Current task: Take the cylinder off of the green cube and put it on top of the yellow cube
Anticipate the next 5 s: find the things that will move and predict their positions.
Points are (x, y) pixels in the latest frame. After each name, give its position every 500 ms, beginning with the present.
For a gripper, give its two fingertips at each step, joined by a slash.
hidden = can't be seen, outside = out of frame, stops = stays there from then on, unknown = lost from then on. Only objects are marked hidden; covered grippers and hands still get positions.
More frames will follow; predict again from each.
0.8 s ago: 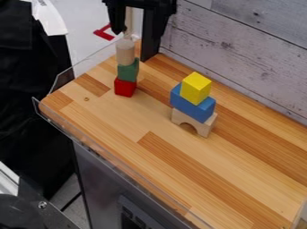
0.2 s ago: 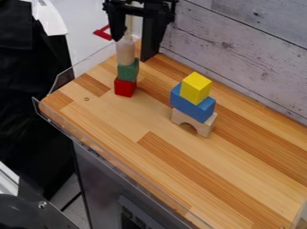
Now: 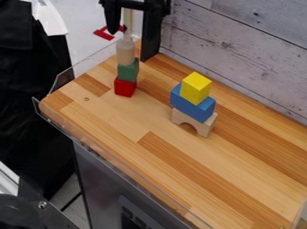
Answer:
wooden cylinder: (125, 52) (125, 52) (123, 52) (123, 52) (121, 43) (140, 22) (174, 34) (190, 49) (199, 62) (204, 71) (200, 69)
black robot gripper: (113, 33)/(151, 39) (100, 38)/(137, 44) (98, 45)/(134, 51) (102, 53)/(133, 57) (104, 46)/(130, 49) (122, 24)/(148, 29) (155, 36)/(181, 44) (172, 50)/(197, 60) (181, 62)/(205, 73) (186, 71)/(209, 83) (182, 69)/(205, 80)

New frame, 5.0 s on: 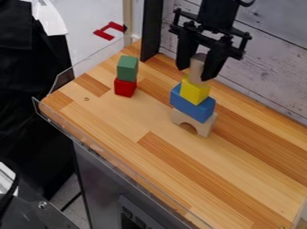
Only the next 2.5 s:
black robot gripper: (182, 69)/(205, 80) (176, 68)/(205, 82) (172, 68)/(206, 84) outside outside (113, 46)/(150, 51)

